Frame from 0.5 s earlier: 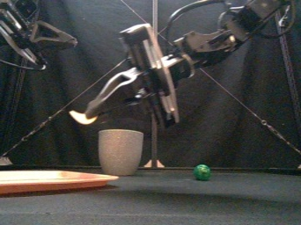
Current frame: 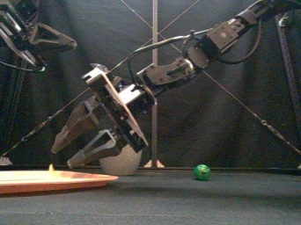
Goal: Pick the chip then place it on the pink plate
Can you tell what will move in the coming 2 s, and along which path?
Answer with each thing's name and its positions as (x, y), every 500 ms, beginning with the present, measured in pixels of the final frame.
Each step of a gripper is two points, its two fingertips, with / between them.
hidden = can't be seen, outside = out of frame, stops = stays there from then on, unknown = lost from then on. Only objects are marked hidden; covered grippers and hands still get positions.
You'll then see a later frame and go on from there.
left gripper: (76, 44)/(75, 47) (74, 48)/(73, 51) (73, 52)/(71, 55) (71, 56)/(69, 59) (70, 59)/(68, 62)
right gripper: (53, 152)/(70, 166) (125, 97)/(131, 112) (155, 67)/(156, 82) (186, 37)/(181, 52) (210, 13)/(200, 28)

